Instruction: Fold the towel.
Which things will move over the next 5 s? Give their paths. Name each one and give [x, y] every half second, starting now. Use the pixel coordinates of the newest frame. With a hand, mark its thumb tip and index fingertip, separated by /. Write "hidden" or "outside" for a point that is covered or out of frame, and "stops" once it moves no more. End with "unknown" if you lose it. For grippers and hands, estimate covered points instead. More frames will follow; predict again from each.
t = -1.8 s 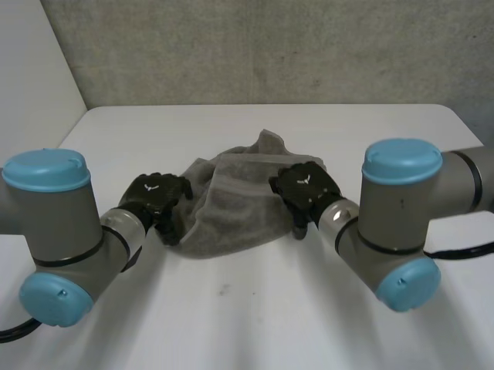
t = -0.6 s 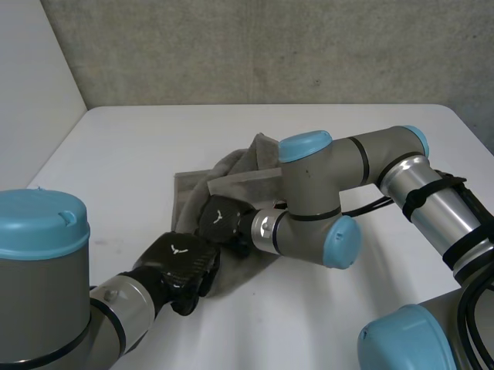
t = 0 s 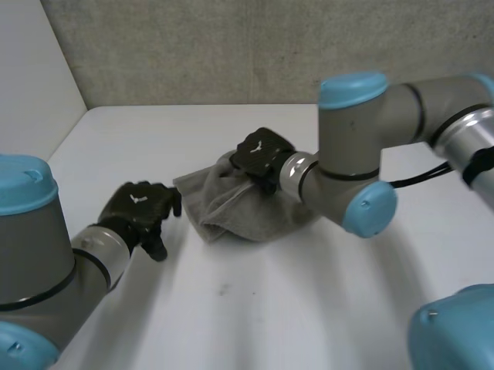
gray towel: [247, 196] [259, 196] [268, 197] [272, 176] [271, 148] [259, 118] [243, 135] [236, 173] [234, 194] [239, 187] [245, 191]
left robot hand: [161, 257]/[178, 213] [212, 255]/[217, 198] [244, 244]/[243, 197] [203, 190]/[208, 170] [122, 104]/[137, 81] [124, 50]/[138, 30] [142, 122]/[155, 105] [158, 209]/[176, 188] [181, 254]/[201, 227] [156, 231]/[167, 214] [131, 234]/[142, 216]
right robot hand: [266, 190]/[238, 170] [297, 176]/[272, 155] [318, 170]/[295, 148] [343, 147]/[317, 121] [400, 89]/[371, 55] outside [342, 174]/[320, 155] [342, 192]/[320, 171] [341, 221]/[320, 198] [367, 197]/[350, 175] [375, 201]/[357, 180]

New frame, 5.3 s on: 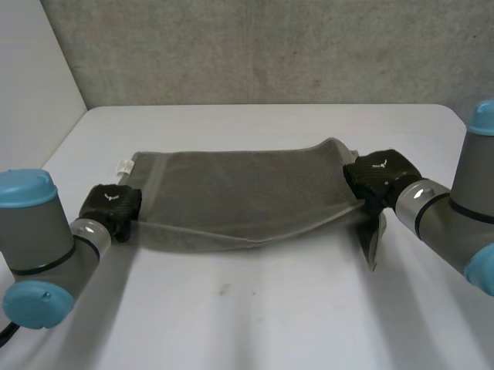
gray towel: [246, 197] [242, 193] [244, 192] [258, 196] [263, 208] [261, 208] [263, 199] [264, 202] [264, 202] [274, 203] [326, 207]
left robot hand: [123, 237]/[135, 220] [96, 217]/[108, 198] [77, 209]/[88, 192] [78, 216]/[93, 196] [81, 217]/[98, 198] [112, 193]/[124, 176] [140, 177]/[149, 147] [149, 190]/[159, 137] [146, 204]/[158, 144] [144, 216]/[157, 150] [144, 220]/[157, 153]
right robot hand: [372, 213]/[354, 193] [387, 219]/[375, 201] [405, 220]/[390, 201] [439, 218]/[414, 194] [447, 211]/[415, 185] [412, 188]/[387, 168] [385, 167]/[366, 146] [388, 172]/[368, 146] [400, 203]/[381, 179] [418, 219]/[401, 196] [458, 177]/[445, 149]

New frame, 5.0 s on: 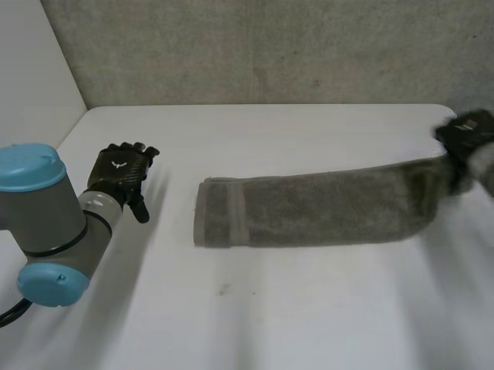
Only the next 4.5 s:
gray towel: [326, 207] [276, 210] [275, 210] [274, 209] [273, 209] [273, 209] [273, 209] [274, 209] [269, 208] [261, 207]
left robot hand: [144, 220]/[157, 153] [143, 219]/[155, 151] [186, 216]/[206, 144] [223, 219]/[244, 152] [233, 216]/[247, 163] [202, 195]/[210, 147] [231, 200]/[246, 142] [224, 207]/[235, 154] [189, 203]/[195, 150] [161, 188]/[165, 129]
right robot hand: [458, 177]/[445, 149] [217, 233]/[198, 210] [281, 211]/[256, 162] [319, 226]/[292, 174] [335, 257]/[308, 215] [335, 255]/[310, 214] [338, 255]/[311, 214] [342, 251]/[317, 214] [309, 228]/[286, 201] [245, 206]/[222, 181]

